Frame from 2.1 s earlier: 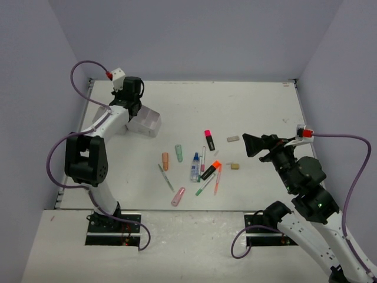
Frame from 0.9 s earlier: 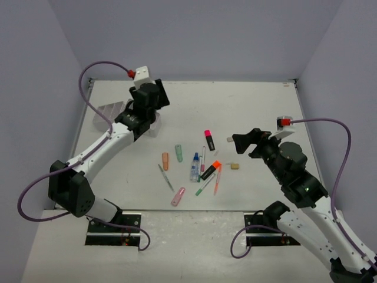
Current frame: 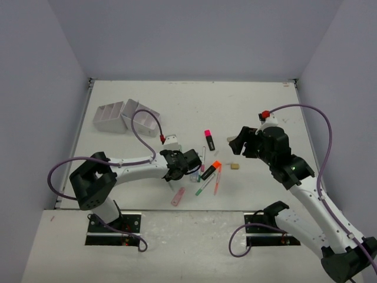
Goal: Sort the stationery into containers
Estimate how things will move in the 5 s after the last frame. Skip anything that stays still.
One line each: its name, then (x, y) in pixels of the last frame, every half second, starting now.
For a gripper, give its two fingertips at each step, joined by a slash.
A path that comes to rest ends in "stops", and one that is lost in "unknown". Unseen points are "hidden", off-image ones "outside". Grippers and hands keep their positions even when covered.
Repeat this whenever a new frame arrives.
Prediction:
green pen: (166, 177) (165, 178) (163, 177) (160, 170) (161, 159) (160, 161) (171, 167) (182, 172) (191, 177) (194, 175) (197, 173)
clear pen cap: (216, 153) (216, 153) (216, 153) (216, 153) (216, 153) (216, 152) (214, 147) (211, 141) (209, 138) (207, 143) (204, 148)
robot's left gripper: (168, 169)/(174, 167) (160, 173)/(165, 172) (159, 175)/(160, 174) (158, 158)/(159, 158) (164, 152)/(165, 153) (161, 154)/(162, 154) (162, 155)/(162, 155) (173, 162)/(173, 163) (197, 168)/(197, 169) stops
robot's right gripper: (230, 142)/(245, 144) (229, 144)/(242, 145) (228, 144)/(241, 145) (224, 149)/(239, 152) (216, 147)/(224, 150) (215, 151)/(220, 152) (216, 150)/(217, 150) (217, 142)/(218, 143) (210, 133)/(210, 132) (206, 142)/(206, 141) (205, 142)/(205, 142)

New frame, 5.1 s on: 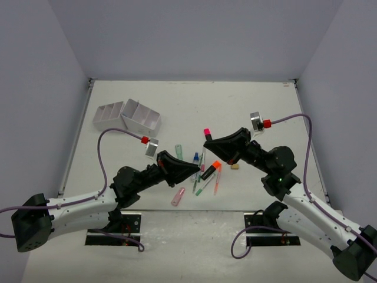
green pen: (198, 173) (198, 173) (197, 170) (198, 165) (199, 163) (200, 165) (200, 166) (201, 166) (202, 165) (203, 163) (207, 157)
robot's left gripper: (199, 166)/(199, 167) (199, 166)/(199, 167) (198, 164)/(198, 164) (197, 158)/(197, 159) (201, 155)/(202, 159) (208, 159)/(208, 159) (208, 164)/(208, 165) (208, 166)/(209, 166) (209, 164)/(209, 165) (209, 159)/(209, 159) (213, 153)/(213, 154)
robot's right gripper: (205, 143)/(205, 143) (204, 145)/(204, 144) (200, 147)/(201, 146) (198, 151)/(198, 147) (197, 151)/(197, 151) (198, 151)/(198, 151) (199, 152)/(201, 144) (199, 147)/(202, 139) (198, 148)/(199, 147) (200, 144)/(201, 143) (197, 138)/(198, 137)

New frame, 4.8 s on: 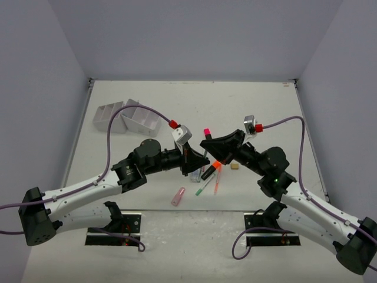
green pen: (203, 160) (206, 148) hidden hidden hidden hidden hidden (135, 108) stops
clear pen cap: hidden (201, 132) hidden hidden hidden hidden hidden (138, 103) stops
robot's left gripper: (209, 159)/(209, 159) (212, 150)/(212, 150) (171, 94)/(172, 94) (122, 84)/(122, 84) (123, 99)/(127, 97) (117, 96)/(136, 88) (180, 132)/(202, 135) (212, 172)/(223, 176) (214, 179)/(220, 181) (218, 181)/(218, 181) (219, 176)/(219, 176)
robot's right gripper: (200, 143)/(200, 142) (195, 142)/(201, 135) (239, 133)/(254, 133) (235, 146)/(251, 145) (233, 146)/(250, 145) (228, 144)/(247, 144) (231, 153)/(246, 155) (252, 148)/(264, 152) (253, 149)/(264, 152) (254, 149)/(263, 152) (253, 145)/(264, 148)

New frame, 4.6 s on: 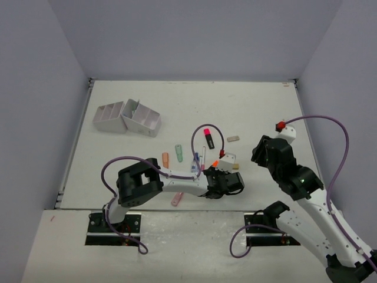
orange pen: hidden hidden (157, 143) (155, 146) (154, 147) (154, 147) (162, 151) (185, 156) (209, 162) (214, 164) (216, 165)
robot's left gripper: (218, 181)/(218, 181) (215, 165)/(215, 165) (162, 143)/(162, 143) (154, 152)/(154, 152) (153, 152)/(153, 152) (154, 152)/(154, 152) (156, 153)/(156, 153) (188, 163)/(188, 163) (208, 164)/(208, 165) (212, 168)/(212, 168) (213, 169)/(213, 169)
robot's right gripper: (254, 149)/(263, 152) (245, 141)/(261, 144) (225, 160)/(234, 148) (225, 166)/(228, 159) (226, 166)/(229, 159) (228, 166)/(229, 163) (225, 161)/(226, 160) (216, 136)/(216, 136) (226, 148)/(226, 147) (229, 142)/(229, 141) (226, 142)/(226, 141)

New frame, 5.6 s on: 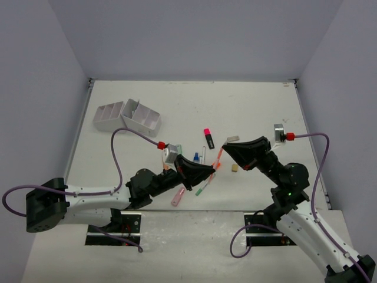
orange pen: (216, 165) (215, 165) (214, 166) (215, 163) (213, 158) (215, 146) (218, 149) (222, 153) stops
clear pen cap: (224, 146) (223, 146) (222, 147) (222, 145) (220, 141) (219, 129) (222, 133) (227, 138) (229, 138) (230, 139) hidden
robot's left gripper: (214, 168)/(214, 169) (215, 168)/(215, 168) (214, 167)/(214, 167) (215, 164)/(215, 164) (213, 158)/(213, 158) (214, 149)/(214, 149) (217, 152)/(217, 152) (221, 157)/(221, 158) (227, 157)/(227, 157) stops
robot's right gripper: (224, 144)/(224, 144) (221, 147)/(222, 146) (221, 147)/(222, 146) (220, 146)/(221, 145) (219, 141)/(219, 140) (211, 156)/(214, 153) (216, 154)/(219, 148) (215, 145)/(215, 144) (215, 144)/(215, 143) (215, 144)/(222, 133) (220, 138)/(224, 133)

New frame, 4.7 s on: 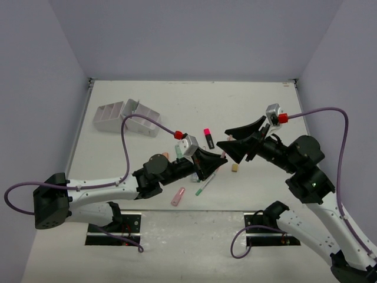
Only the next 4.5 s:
orange pen: (224, 154) (223, 154) (221, 152) (221, 148) (219, 136) (210, 112) hidden hidden hidden hidden
clear pen cap: (230, 139) hidden hidden hidden hidden (207, 103) hidden hidden hidden hidden
robot's left gripper: (227, 158)/(227, 158) (226, 159)/(227, 159) (224, 154)/(224, 154) (225, 150)/(225, 150) (226, 144)/(226, 144) (196, 95)/(196, 95) (126, 84)/(126, 84) (124, 109)/(127, 107) (119, 105)/(129, 100) (121, 104)/(141, 93)
robot's right gripper: (217, 141)/(225, 130) (222, 136)/(222, 135) (220, 135)/(220, 135) (217, 132)/(218, 131) (211, 135)/(218, 129) (239, 118)/(258, 117) (237, 133)/(256, 131) (235, 135)/(254, 132) (234, 135)/(252, 131) (215, 141)/(232, 140)

